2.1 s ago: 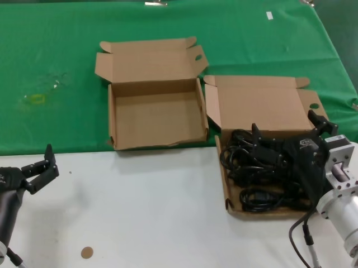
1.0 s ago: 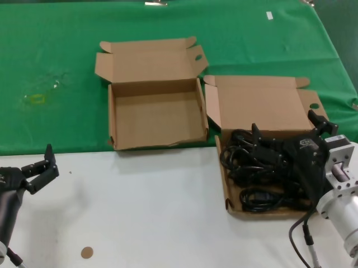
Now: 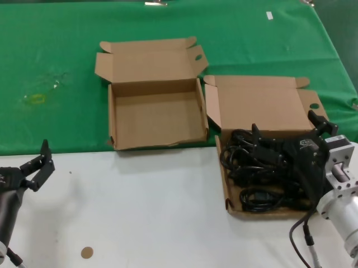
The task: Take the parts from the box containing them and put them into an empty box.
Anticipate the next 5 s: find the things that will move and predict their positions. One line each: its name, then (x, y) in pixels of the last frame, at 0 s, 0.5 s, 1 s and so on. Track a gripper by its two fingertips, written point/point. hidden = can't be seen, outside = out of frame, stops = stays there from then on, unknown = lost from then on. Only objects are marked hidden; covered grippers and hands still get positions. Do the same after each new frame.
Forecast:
bundled black power cord: (267, 164) (267, 164) (267, 164) (267, 164) (267, 164) (267, 164) (267, 159) (265, 151) (239, 123) (169, 97) (150, 99)
robot's left gripper: outside/(46, 143) (3, 142)/(38, 140) (15, 139)/(28, 138) (19, 139)/(24, 138) stops
robot's right gripper: (257, 128)/(311, 115) (257, 133)/(310, 115) (265, 165)/(309, 128) (281, 195)/(307, 146) (285, 190)/(305, 145) (278, 185)/(293, 150) (280, 173)/(286, 159) (280, 162)/(283, 153) (252, 133)/(255, 124) (181, 104)/(184, 96) (154, 105)/(156, 96)

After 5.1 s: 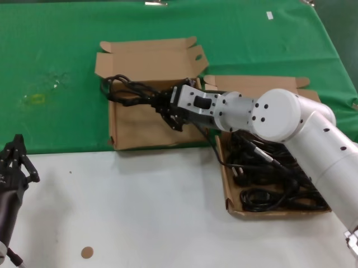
bundled black power cord: (147, 99) (158, 100) (162, 104) stops
robot's left gripper: (20, 139)/(24, 138) (20, 139)/(24, 138) (20, 139)/(24, 138) (20, 139)/(24, 138) (16, 139)/(27, 138) (7, 141)/(35, 139) outside/(45, 143) outside/(50, 145) stops
robot's right gripper: (157, 105)/(159, 97) (168, 105)/(171, 97) (168, 104)/(171, 92) (165, 104)/(172, 82) (163, 116)/(182, 78) (170, 120)/(202, 82) (188, 121)/(229, 89) (216, 123)/(263, 100) (248, 127)/(300, 112) (252, 127)/(306, 114) (252, 127)/(306, 114)

